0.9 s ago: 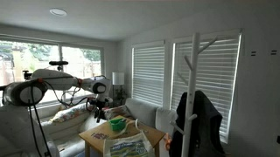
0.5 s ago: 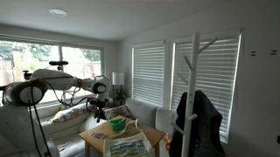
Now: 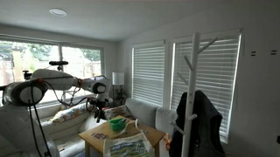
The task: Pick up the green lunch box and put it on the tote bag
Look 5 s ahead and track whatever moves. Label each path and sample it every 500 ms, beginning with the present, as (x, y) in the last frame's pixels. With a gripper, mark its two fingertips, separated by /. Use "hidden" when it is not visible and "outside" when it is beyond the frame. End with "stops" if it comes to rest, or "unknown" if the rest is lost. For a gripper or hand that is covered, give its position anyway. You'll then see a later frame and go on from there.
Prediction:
green lunch box: (118, 124) (118, 124) (118, 124) (118, 124) (118, 124) (118, 124) (118, 124) (118, 124) (117, 120) (117, 117) (119, 114)
gripper: (98, 123)/(96, 119) (100, 122)/(98, 117) (105, 122)/(104, 118) (108, 123)/(105, 119) (109, 124)/(107, 119) (112, 125)/(110, 121) (114, 125)/(112, 121) (118, 125)/(116, 122) (119, 125)/(118, 123) (119, 123)/(119, 123) (120, 114)/(120, 113)

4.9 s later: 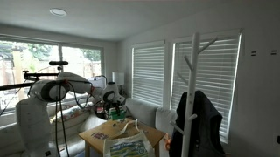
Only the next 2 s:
green lunch box: (117, 114) (124, 116) (127, 126) (130, 133) (131, 136)
gripper: (119, 116)/(119, 115) (124, 116)/(124, 115) (124, 128)/(125, 127) (124, 136)/(124, 135) (124, 138)/(124, 137)

